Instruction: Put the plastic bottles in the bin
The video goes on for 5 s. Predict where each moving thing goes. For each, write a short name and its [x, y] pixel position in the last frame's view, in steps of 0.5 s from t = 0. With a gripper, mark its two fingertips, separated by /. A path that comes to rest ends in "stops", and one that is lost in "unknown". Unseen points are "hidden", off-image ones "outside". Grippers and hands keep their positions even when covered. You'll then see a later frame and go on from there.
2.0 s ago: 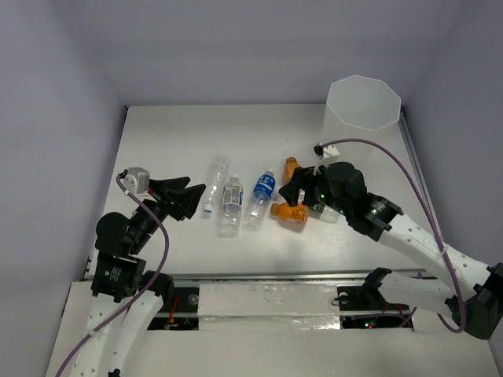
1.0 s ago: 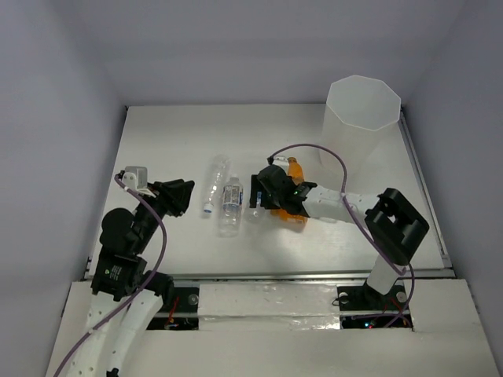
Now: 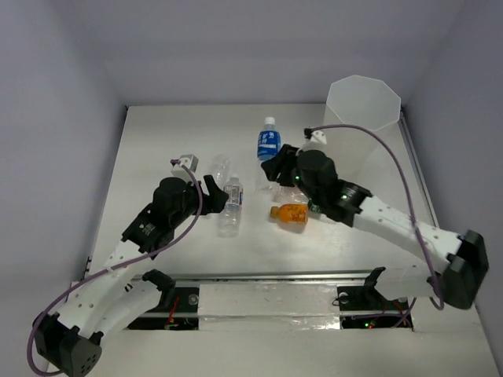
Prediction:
blue-label bottle: [268, 154] [347, 87] [387, 64] [381, 71] hidden hidden hidden hidden hidden hidden hidden
clear bottle with white label: [231, 206] [231, 206] [231, 206] [231, 206] [232, 205] [244, 185] [270, 144] [322, 82] [363, 59] [362, 87] [363, 127]
left gripper: [207, 175]/[229, 196] [206, 181]/[235, 182] [201, 185]/[241, 183] [206, 182]/[245, 181] [212, 181]/[246, 182] [228, 167]/[256, 175] [256, 136]/[279, 150] [306, 85]/[331, 91] [347, 63]/[372, 68] [346, 79]/[372, 86] [322, 85]/[351, 93]
right gripper: [263, 166]/[284, 146] [332, 105]/[371, 102] [358, 92]/[384, 69] [363, 73]/[392, 77] [358, 87]/[384, 74] [361, 130]/[375, 101] [370, 174]/[370, 148] [361, 199]/[353, 171] [351, 211]/[338, 184] [348, 212]/[335, 185] [335, 209]/[322, 185]

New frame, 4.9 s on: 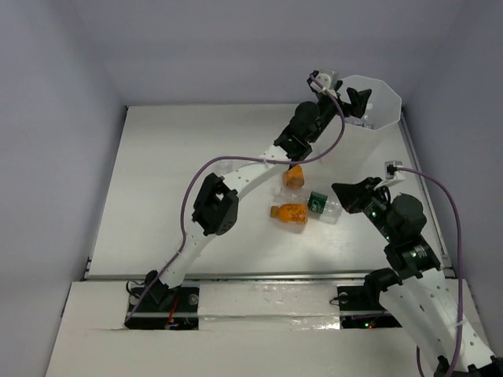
clear bottle with white label: [362, 125] [365, 135] [365, 136] [365, 136] [365, 136] hidden hidden hidden hidden hidden [365, 136]
clear unlabeled bottle: [222, 186] [220, 186] [222, 185] [223, 185] [231, 165] hidden hidden hidden hidden hidden hidden
left gripper: [340, 82]/[371, 90] [247, 99]/[268, 103] [214, 138]/[231, 139] [184, 178]/[198, 177] [196, 181]/[214, 181] [239, 173]/[256, 186] [264, 159]/[286, 166] [265, 150]/[300, 152] [271, 149]/[308, 153] [279, 150]/[310, 155] [276, 143]/[307, 147]
right gripper: [346, 210]/[332, 185] [291, 204]/[279, 189] [252, 195]/[246, 174] [215, 186]/[215, 157] [224, 167]/[228, 136] [325, 89]/[344, 89] [372, 49]/[406, 63] [370, 58]/[415, 76] [354, 107]/[386, 88] [340, 144]/[367, 117] [348, 164]/[351, 141]

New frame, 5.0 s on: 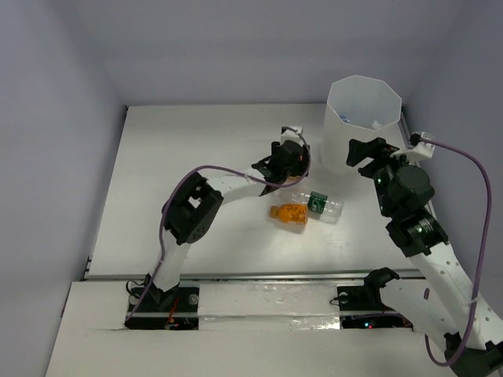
small orange bottle: [294, 167] [292, 83] [334, 78] [355, 85] [359, 112] [360, 118] stops
small orange bottle: [290, 213] [290, 213] [290, 213] [290, 213] [290, 213] [290, 213] [286, 213] [266, 211] [267, 200] [263, 201] [261, 201]
left gripper: [276, 143]/[307, 147] [278, 85]/[307, 90] [321, 77]/[349, 83] [339, 79]/[365, 87] [332, 86]/[356, 100] [266, 121]/[289, 130] [239, 161]/[261, 168] [229, 174]/[252, 179] [215, 177]/[238, 181] stops
right gripper: [348, 164]/[351, 141] [343, 199]/[337, 177] [331, 210]/[323, 191] [324, 215]/[315, 197] [314, 217]/[308, 202] [299, 221]/[293, 208] [289, 221]/[292, 190] [270, 237]/[269, 205] [261, 225]/[261, 192] [252, 210]/[249, 179] [249, 207]/[247, 181]

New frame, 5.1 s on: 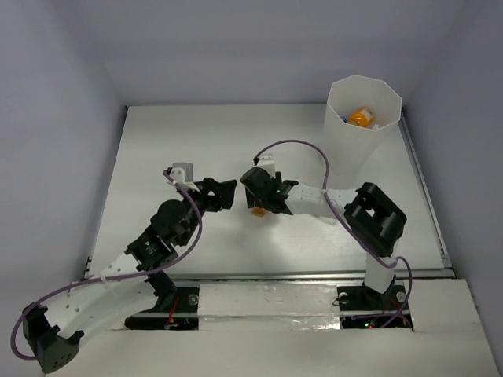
small orange bottle: [261, 200] [287, 154] [371, 85] [361, 100] [347, 106] stops
green-label bottle: [312, 200] [312, 200] [313, 199] [313, 199] [313, 198] [312, 195] [306, 190] [299, 154] [299, 99] [344, 58] [346, 66]
left gripper: [212, 178]/[237, 181] [223, 179]/[248, 187] [276, 189]/[295, 208] [297, 185]/[312, 209] [299, 180]/[314, 197] [288, 173]/[307, 171] [286, 166]/[308, 167] [284, 140]/[309, 144] [283, 92]/[312, 96] [331, 52]/[356, 55] [333, 61]/[358, 63]
right gripper: [249, 207]/[247, 182] [279, 163]/[290, 139] [368, 66]/[406, 81] [359, 64]/[408, 79] [355, 86]/[398, 92] [320, 154]/[336, 124] [316, 182]/[325, 158] [323, 195]/[318, 175] [328, 209]/[321, 188] [322, 230]/[309, 214] [320, 234]/[305, 218]

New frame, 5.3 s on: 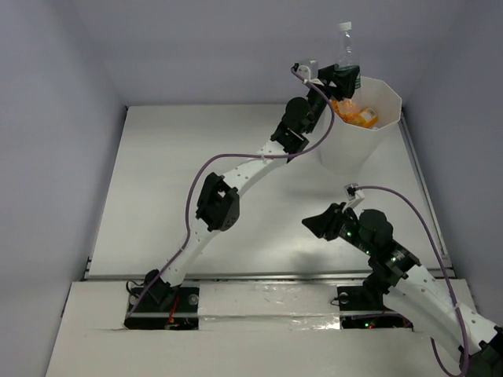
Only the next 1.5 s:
green-label bottle: [347, 71] [356, 94] [368, 102] [369, 102]
left gripper: [334, 66]/[359, 68] [327, 69]/[357, 75] [312, 71]/[346, 78] [270, 137]/[297, 144]
right gripper: [318, 237]/[303, 221] [319, 234]/[304, 217] [323, 229]/[308, 209] [341, 221]/[328, 194]

